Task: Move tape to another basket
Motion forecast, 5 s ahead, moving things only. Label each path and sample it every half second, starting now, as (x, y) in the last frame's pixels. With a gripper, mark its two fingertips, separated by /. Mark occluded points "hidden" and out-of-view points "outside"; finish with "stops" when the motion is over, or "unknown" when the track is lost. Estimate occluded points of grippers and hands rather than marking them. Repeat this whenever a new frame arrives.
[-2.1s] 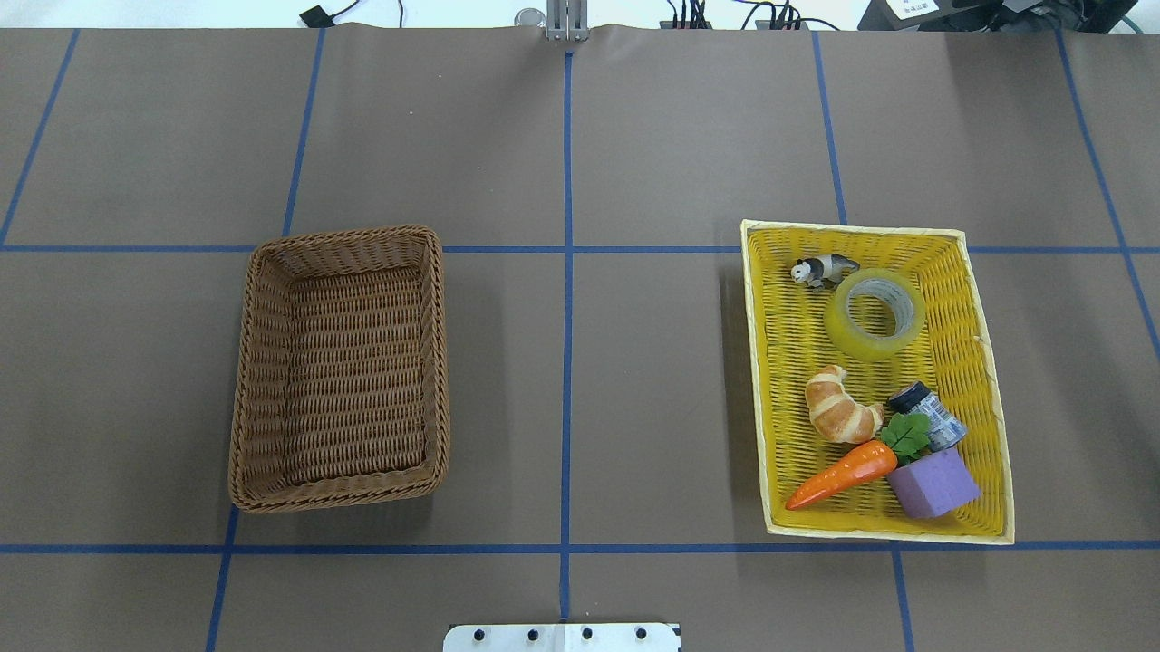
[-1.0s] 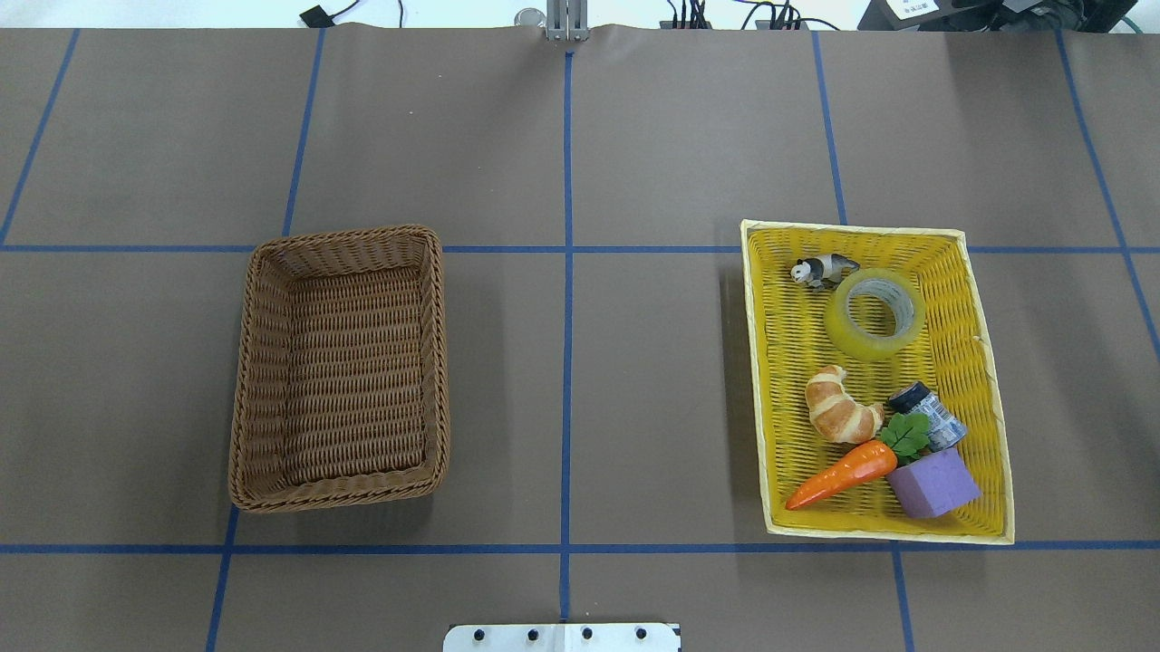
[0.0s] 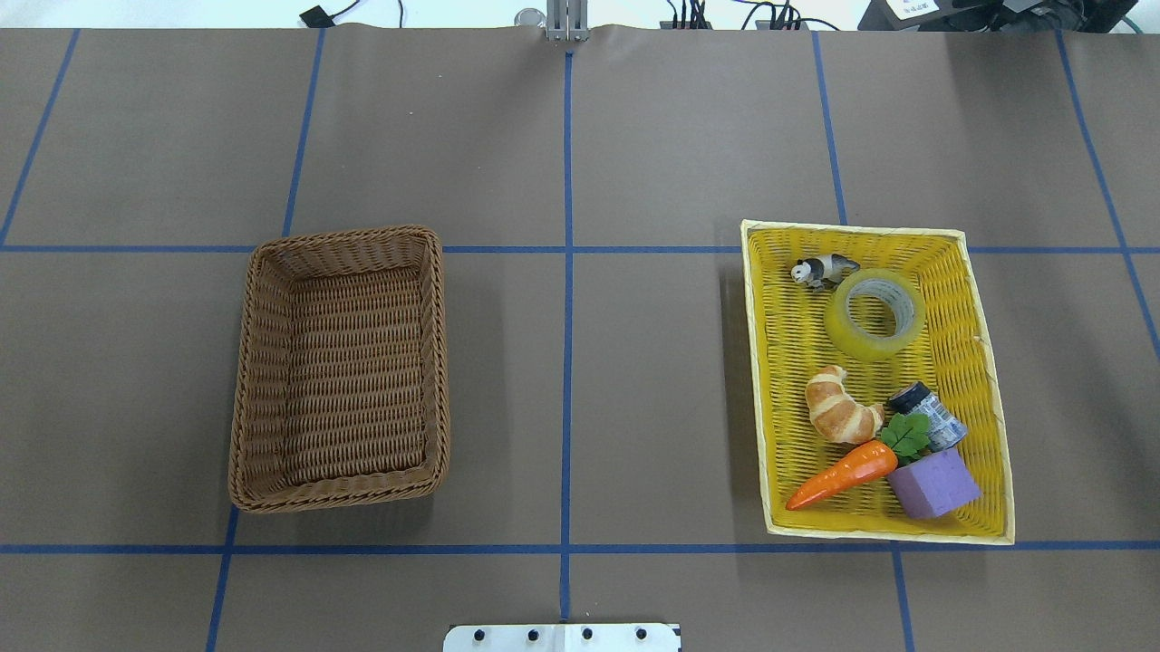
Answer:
yellow tape roll: (874, 313) (874, 313) (874, 313) (874, 313) (874, 313) (874, 313) (878, 315) (872, 277) (865, 231) (771, 192) (690, 191)
robot's left gripper: outside outside outside outside outside outside outside outside outside outside (1, 116)/(48, 84)
robot's right gripper: outside (1128, 189)/outside (1010, 196)/(1066, 172) (932, 248)/(977, 217) (901, 291)/(944, 258) (889, 313)/(931, 279) (892, 318)/(917, 297) (909, 288)/(919, 280) (895, 227)/(907, 222) (795, 190)/(808, 188) (718, 193)/(731, 197)

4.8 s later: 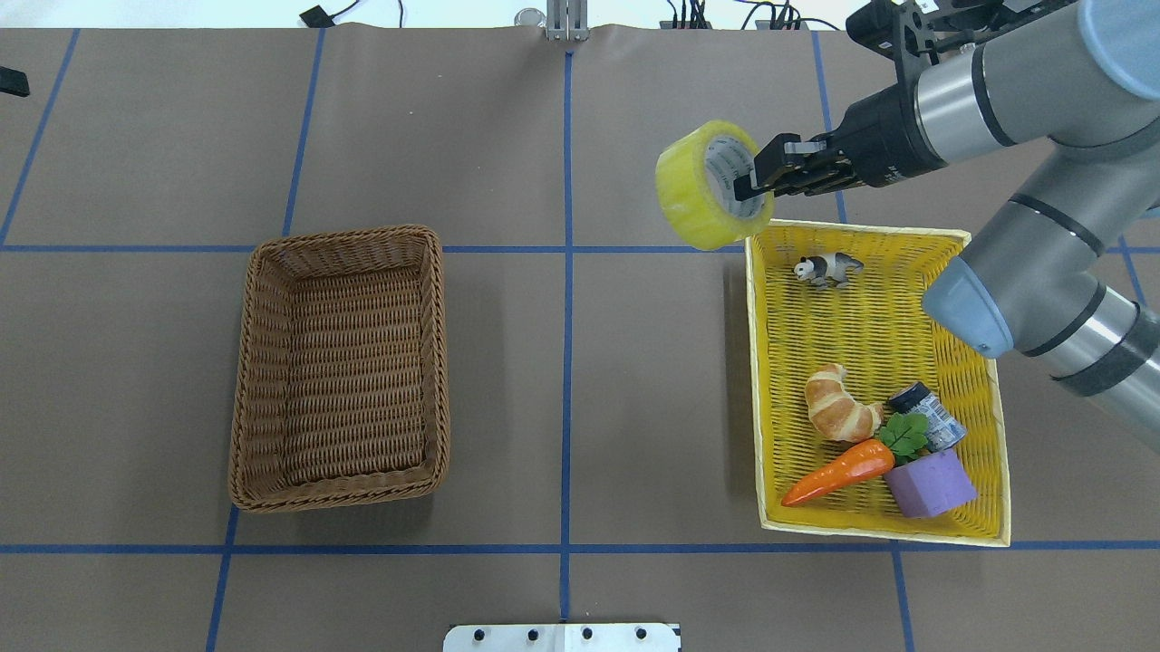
yellow tape roll: (714, 185) (637, 205) (571, 246) (534, 273) (520, 286) (505, 300) (493, 314) (490, 334) (466, 314) (429, 275) (378, 263)
robot's left gripper: outside/(23, 91) (81, 121)/(104, 67) (254, 175)/(245, 99) (402, 233)/(382, 148) (458, 285)/(445, 204) (472, 297)/(461, 219) (492, 293)/(488, 251) (502, 304)/(501, 285) (495, 307)/(493, 287) (466, 247)/(468, 228) (387, 241)/(398, 230)
robot's right gripper: (739, 191)/(752, 193) (660, 214)/(670, 220) (594, 260)/(603, 266) (556, 288)/(567, 295) (535, 302)/(545, 309) (527, 313)/(538, 319) (515, 300)/(543, 320) (522, 292)/(564, 327) (627, 295)/(665, 321) (772, 192)/(804, 221) (879, 84)/(916, 108)

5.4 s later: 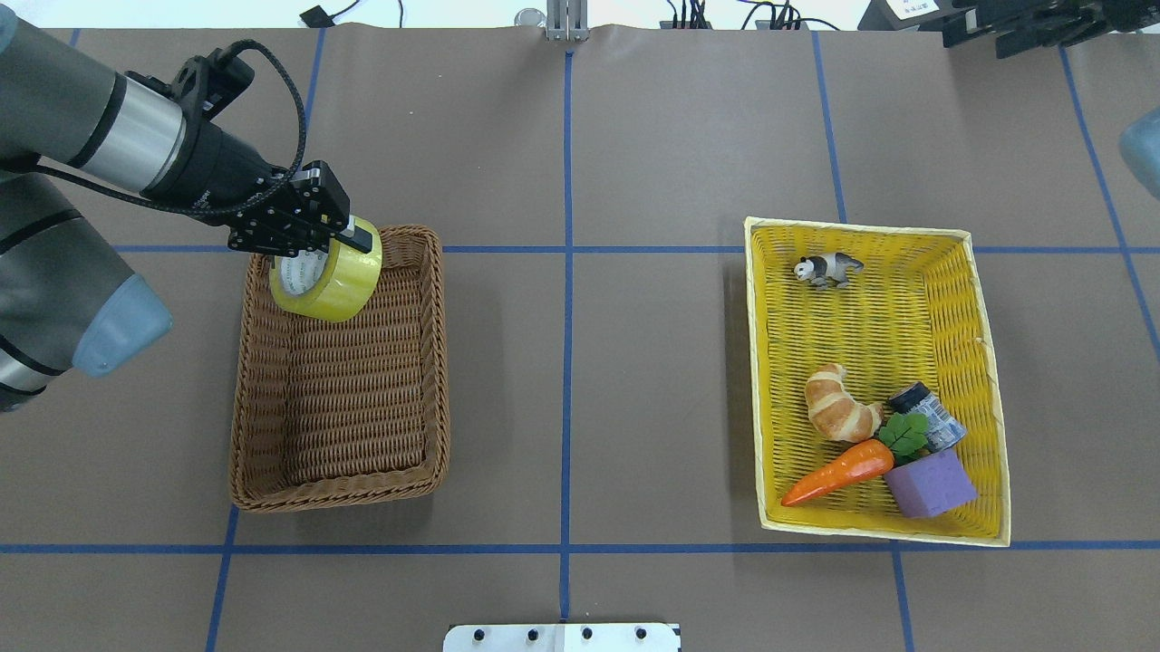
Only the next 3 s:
yellow tape roll: (326, 268) (320, 295) (333, 341) (356, 367) stops
robot's left gripper: (356, 254)/(370, 246) (352, 286)/(367, 282) (360, 339)/(376, 338) (348, 348)/(394, 350) (217, 265)/(293, 278) outside/(7, 176) outside
robot's right gripper: (945, 39)/(994, 48) (998, 60)/(1056, 44) (1047, 114)/(1110, 86) (1099, 171)/outside (1124, 181)/outside outside outside

